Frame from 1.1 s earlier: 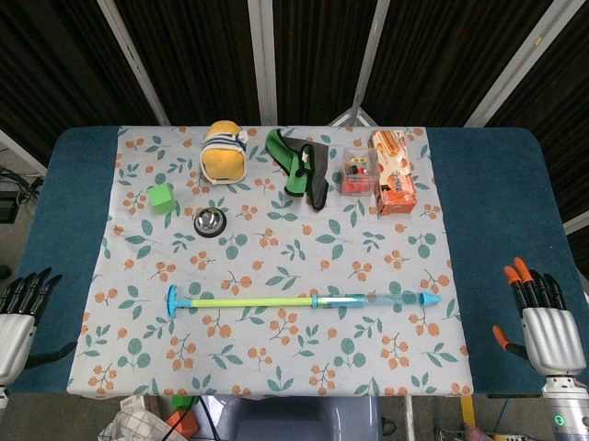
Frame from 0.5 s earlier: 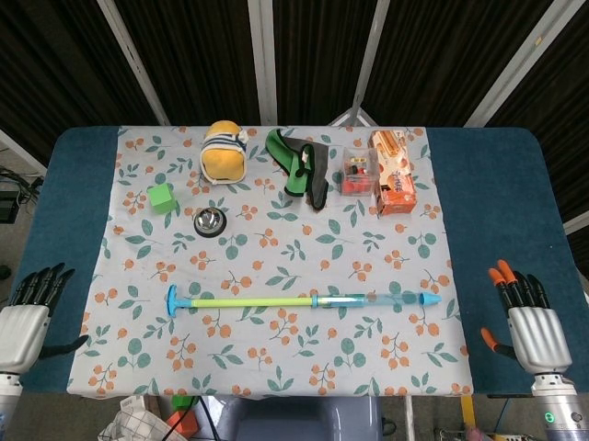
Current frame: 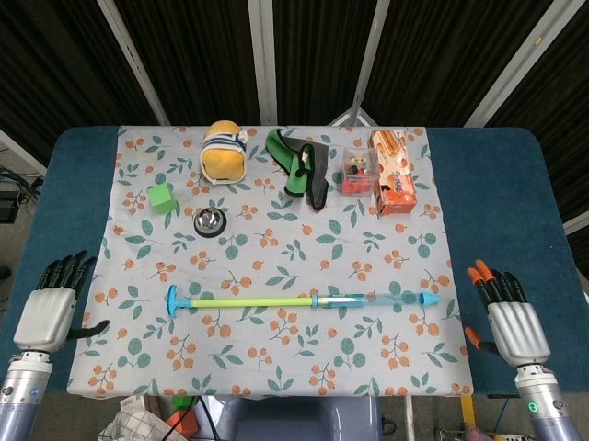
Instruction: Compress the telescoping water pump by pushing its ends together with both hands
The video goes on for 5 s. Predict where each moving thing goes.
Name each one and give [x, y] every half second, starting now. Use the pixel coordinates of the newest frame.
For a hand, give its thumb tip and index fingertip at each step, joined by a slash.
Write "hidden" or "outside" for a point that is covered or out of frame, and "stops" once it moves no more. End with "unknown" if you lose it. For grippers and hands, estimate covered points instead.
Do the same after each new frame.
left hand: [109, 322]/[96, 257] [110, 324]/[98, 259] [113, 324]/[103, 261] [113, 325]/[103, 262] [113, 324]/[103, 261] [114, 325]/[105, 261] [115, 325]/[105, 262] [122, 324]/[114, 264] [162, 313]/[159, 277] [182, 306]/[180, 285] [185, 305]/[183, 287]
right hand: [467, 328]/[469, 269] [421, 317]/[419, 280] [422, 308]/[422, 278] [428, 309]/[428, 279] [428, 309]/[428, 280] [425, 309]/[425, 282] [424, 309]/[424, 283] [425, 311]/[425, 285] stops

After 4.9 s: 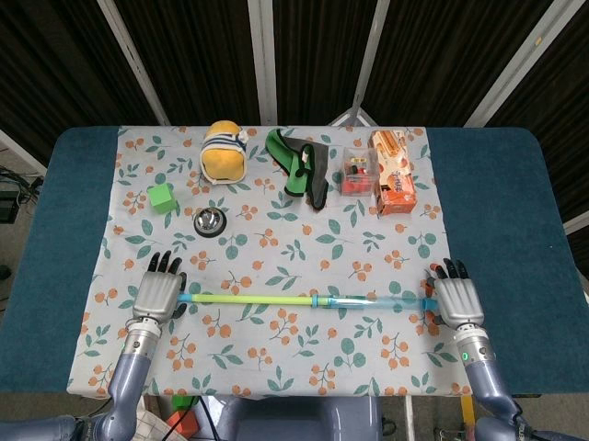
green and blue telescoping water pump: [306, 300] [306, 300] [308, 300] [308, 300] [304, 297] [295, 297] [292, 299] [291, 302] [293, 304] [293, 305] [292, 310]
left hand: [185, 305]/[183, 287] [187, 303]/[185, 287] [189, 302]/[187, 286] [190, 302]/[188, 287] [194, 302]/[193, 287] [197, 300]/[196, 286] [206, 303]/[205, 288] [216, 306]/[214, 291] [221, 308]/[219, 293] [222, 308]/[221, 288] [220, 315]/[225, 261]
right hand: [428, 312]/[428, 289] [428, 312]/[428, 289] [428, 312]/[428, 289] [426, 312]/[425, 289] [417, 309]/[417, 286] [401, 308]/[400, 284] [385, 311]/[383, 287] [377, 315]/[374, 290] [373, 317]/[371, 293] [373, 318]/[369, 288] [375, 318]/[366, 264]

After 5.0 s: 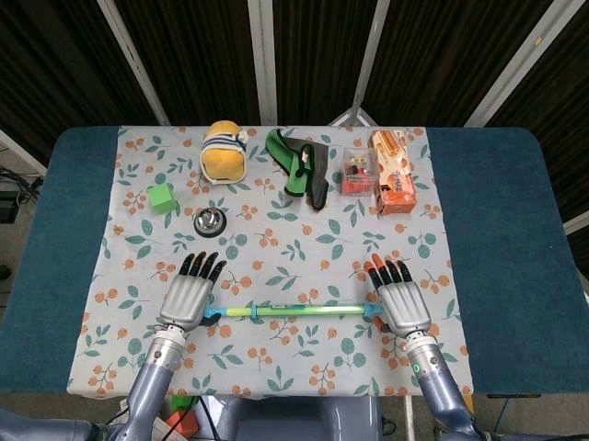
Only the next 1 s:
left hand: [220, 315]/[225, 261] [182, 308]/[180, 252] [93, 336]/[77, 269]
right hand: [375, 318]/[366, 264] [419, 315]/[415, 257] [495, 326]/[505, 266]

